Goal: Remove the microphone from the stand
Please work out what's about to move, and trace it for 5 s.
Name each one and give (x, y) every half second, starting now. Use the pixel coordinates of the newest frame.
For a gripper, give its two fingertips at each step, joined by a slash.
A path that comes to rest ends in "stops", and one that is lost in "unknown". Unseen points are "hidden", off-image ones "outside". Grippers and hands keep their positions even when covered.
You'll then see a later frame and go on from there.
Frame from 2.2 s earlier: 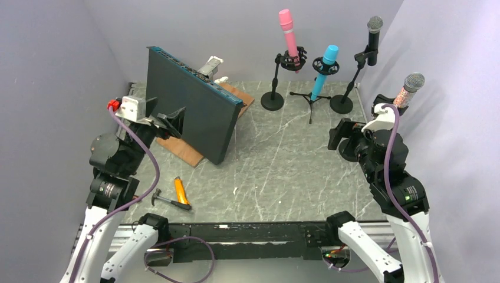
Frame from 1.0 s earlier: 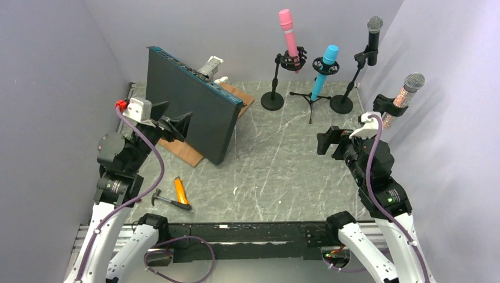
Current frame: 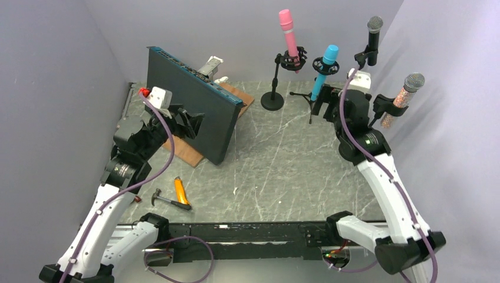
blue microphone: (323, 72) (323, 72) (323, 72) (324, 71) (332, 57) (338, 48) (313, 89) (263, 160) (247, 186) (244, 190) (241, 188)
robot's left gripper: (184, 105)/(204, 113) (188, 108)/(208, 117) (189, 108)/(209, 118) (189, 108)/(209, 118) (189, 108)/(209, 118) (189, 108)/(208, 118) (195, 109)/(213, 119) (205, 109)/(222, 120) (191, 103)/(211, 115) (191, 111)/(211, 123) (194, 112)/(214, 125)
robot's right gripper: (319, 100)/(346, 106) (319, 74)/(344, 80) (319, 53)/(344, 59) (320, 52)/(335, 55) (330, 33)/(343, 35) (357, 14)/(372, 19) (311, 66)/(322, 68) (257, 145)/(265, 147) (241, 164)/(249, 166) (234, 170)/(242, 171) (232, 166)/(241, 167)

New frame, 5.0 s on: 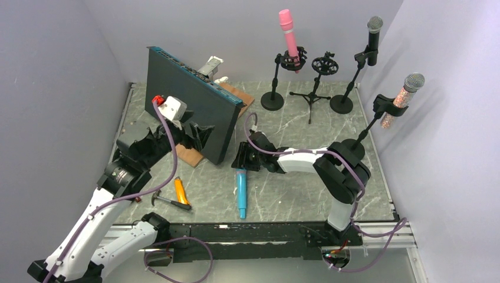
robot's right gripper: (232, 166)/(241, 167) (230, 165)/(244, 167) (235, 158)/(255, 157) (275, 122)/(298, 127) (316, 68)/(341, 76) (316, 64)/(341, 69) (325, 65)/(348, 73) (335, 65)/(347, 82) (334, 59)/(336, 79) (327, 57)/(325, 74) (324, 61)/(322, 71)

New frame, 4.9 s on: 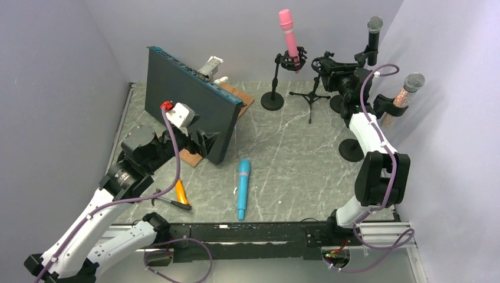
black tripod microphone stand with shock mount: (316, 84) (314, 87) (306, 105) (293, 128) (292, 142) (298, 147) stops
robot's left gripper: (200, 116)/(220, 131) (200, 116)/(220, 131) (203, 117)/(222, 133) (218, 122)/(233, 137) (233, 130)/(245, 142) (260, 146)/(271, 155) (273, 144)/(283, 145) (286, 149)/(293, 142) (286, 144)/(290, 137) stops
robot's right gripper: (324, 61)/(322, 71) (321, 64)/(319, 74) (316, 84)/(314, 93) (302, 114)/(301, 121) (304, 130)/(302, 135) (307, 132)/(311, 143) (326, 135)/(340, 143) (331, 140)/(347, 148) (334, 141)/(351, 150) stops

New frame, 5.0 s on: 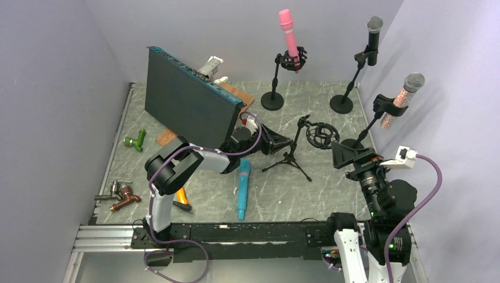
dark network switch with blue front: (193, 104) (193, 104) (193, 104) (193, 104) (191, 107) (187, 115) (182, 128) (179, 135) stops
green plastic faucet: (136, 141) (136, 141) (136, 141) (136, 141) (136, 141) (133, 142) (120, 150) (113, 154) stops
robot's left gripper: (289, 143)/(290, 139) (291, 142)/(291, 141) (292, 141)/(292, 141) (275, 155)/(275, 155) (266, 161)/(275, 156) (277, 139)/(288, 138) (282, 133)/(295, 137) (286, 141)/(296, 141) (286, 159)/(296, 148) (287, 155)/(291, 148) (288, 153)/(291, 148)

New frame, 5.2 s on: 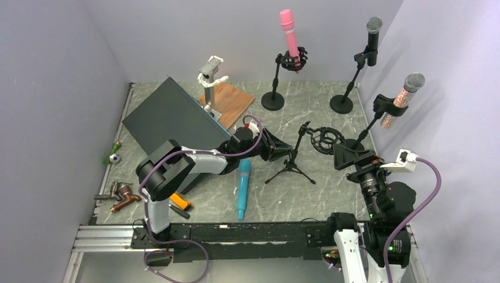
black tripod microphone stand with shock mount: (305, 152) (305, 151) (302, 154) (299, 158) (296, 161) stops
robot's left gripper: (289, 152)/(292, 147) (292, 150)/(292, 149) (288, 154)/(289, 153) (284, 156)/(286, 154) (283, 162)/(284, 160) (281, 163)/(285, 158) (265, 157)/(273, 153) (268, 153)/(274, 148) (277, 158)/(278, 155) (278, 161)/(280, 158) (280, 162)/(282, 160)
robot's right gripper: (336, 143)/(354, 153) (336, 143)/(354, 153) (336, 143)/(354, 153) (330, 145)/(349, 151) (309, 153)/(329, 148) (308, 159)/(328, 152) (309, 159)/(329, 152) stops

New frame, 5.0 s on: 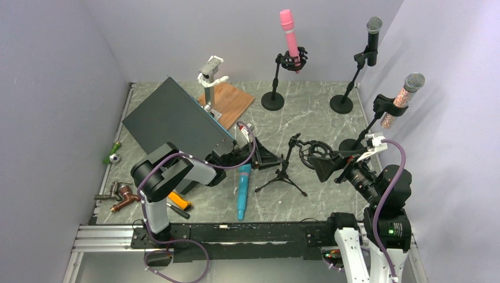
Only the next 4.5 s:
robot's left gripper: (280, 163)/(282, 160) (282, 162)/(284, 159) (284, 161)/(284, 161) (277, 164)/(278, 163) (271, 166)/(276, 162) (259, 159)/(267, 154) (262, 152)/(267, 152) (273, 132)/(276, 136) (287, 140)/(291, 143) (286, 144)/(289, 146)
robot's right gripper: (311, 156)/(332, 151) (311, 156)/(332, 151) (311, 156)/(332, 151) (311, 158)/(332, 152) (312, 157)/(332, 151) (315, 148)/(336, 142) (308, 141)/(327, 137) (292, 143)/(310, 138) (296, 139)/(315, 135) (295, 143)/(314, 139)

